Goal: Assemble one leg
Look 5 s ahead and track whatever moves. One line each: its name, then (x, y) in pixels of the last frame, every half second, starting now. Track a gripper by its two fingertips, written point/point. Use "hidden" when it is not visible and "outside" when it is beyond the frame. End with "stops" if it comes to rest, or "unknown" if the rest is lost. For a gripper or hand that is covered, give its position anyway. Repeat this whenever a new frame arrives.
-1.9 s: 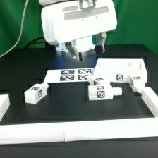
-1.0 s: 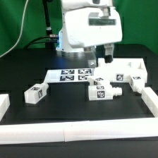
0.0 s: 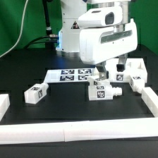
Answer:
white table leg: (104, 93) (104, 93) (104, 93) (104, 93) (104, 93) (102, 92) (94, 89) (75, 83) (52, 76) (28, 75) (24, 77)
gripper: (106, 78)/(119, 72) (106, 80)/(119, 73) (105, 88)/(113, 81) (107, 91)/(115, 84) (101, 98)/(110, 90) (103, 96)/(107, 92) (97, 95)/(101, 91) (60, 78)/(65, 75) (57, 80)/(62, 78) (29, 76)/(34, 73) (22, 79)/(28, 76)

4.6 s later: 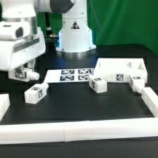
white table leg: (23, 75) (24, 77) (25, 80) stops
white table leg: (98, 84) (98, 84) (98, 84) (98, 84) (98, 84) (98, 84) (98, 84) (98, 84) (98, 84) (73, 80) (64, 79)
gripper: (24, 77)/(29, 74) (24, 81)/(29, 77) (25, 84)/(30, 81) (29, 75)/(43, 69) (46, 70)/(63, 64) (67, 70)/(86, 65) (87, 78)/(106, 73) (92, 90)/(111, 84) (96, 88)/(105, 86) (71, 85)/(79, 82) (63, 84)/(70, 81)

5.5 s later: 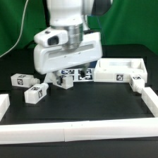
white table leg: (137, 83) (137, 83) (137, 83) (137, 83) (137, 83) (137, 83) (137, 83) (134, 83) (127, 81) (117, 81) (109, 83)
gripper: (61, 83)/(79, 78) (76, 75)/(97, 71) (76, 75)/(97, 71) (78, 75)/(100, 72) (104, 70)/(127, 68) (125, 77)/(149, 76) (129, 83)/(153, 81) (135, 85)/(150, 84) (128, 85)/(138, 84) (110, 83)/(120, 81) (102, 84)/(112, 83)

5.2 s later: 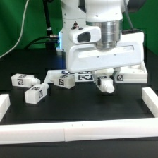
white table leg: (105, 84) (74, 95) (62, 102) stops
gripper: (101, 85)/(111, 83) (63, 100)/(73, 98) (56, 105)/(67, 102) (53, 92)/(76, 88) (73, 68)/(96, 65) (79, 65)/(101, 63) (89, 61)/(110, 61) (85, 67)/(104, 67) (86, 72)/(105, 72) (94, 72)/(97, 72) (94, 71)/(95, 71)

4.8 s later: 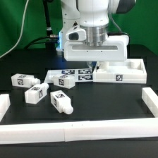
white square tabletop: (120, 71) (118, 68) (116, 69) (113, 72) (111, 79) (111, 86) (114, 93) (117, 101) (119, 104) (119, 106) (119, 106)
gripper: (95, 72)/(97, 72) (91, 68)/(93, 68) (89, 70)/(91, 70) (74, 75)/(76, 75) (74, 80)/(77, 80) (79, 93)/(81, 93) (79, 96)/(81, 96) (80, 105)/(82, 105) (81, 115)/(84, 115) (77, 115)/(88, 115) (63, 88)/(91, 86)

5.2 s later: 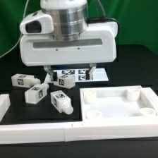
white table leg: (36, 93) (36, 93) (36, 93) (36, 93) (36, 93) (36, 93) (35, 93) (33, 93) (50, 72) (67, 64) (117, 50)
gripper: (58, 80)/(86, 78) (57, 81)/(85, 80) (25, 76)/(51, 76) (20, 76)/(45, 76) (18, 82)/(42, 83) (18, 87)/(39, 90) (20, 91)/(41, 95) (26, 92)/(35, 94) (49, 65)/(60, 66) (57, 64)/(68, 65) (111, 48)/(124, 49)

